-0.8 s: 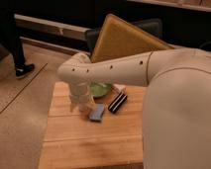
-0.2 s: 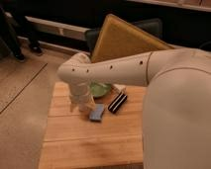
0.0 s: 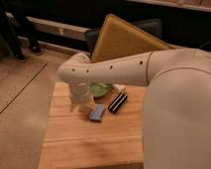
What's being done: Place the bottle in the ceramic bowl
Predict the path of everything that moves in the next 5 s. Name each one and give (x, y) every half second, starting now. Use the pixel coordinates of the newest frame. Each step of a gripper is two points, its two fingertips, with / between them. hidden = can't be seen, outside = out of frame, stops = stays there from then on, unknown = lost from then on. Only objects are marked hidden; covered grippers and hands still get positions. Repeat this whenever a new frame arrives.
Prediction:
robot's right gripper: (73, 111)/(94, 109) (73, 111)/(94, 109) (73, 111)/(94, 109) (74, 110)/(95, 106) (84, 107)/(102, 98) (91, 106)/(106, 94) (108, 88)/(119, 75) (115, 81)/(125, 68) (121, 81)/(131, 68) (123, 80)/(132, 68) (122, 83)/(132, 73)

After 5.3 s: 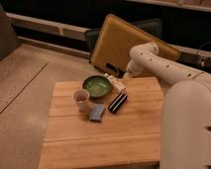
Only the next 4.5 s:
small white bottle: (115, 83) (115, 83) (115, 83) (115, 83) (116, 83) (110, 81) (103, 80) (96, 78) (96, 79) (97, 80)
robot's right gripper: (122, 83)/(132, 73) (122, 82)/(132, 72) (115, 87)/(123, 78) (113, 89)/(121, 81) (118, 88)/(122, 84) (126, 77)/(126, 76) (113, 68)/(114, 67) (102, 81)/(103, 81) (101, 85)/(104, 80) (99, 89)/(107, 76)

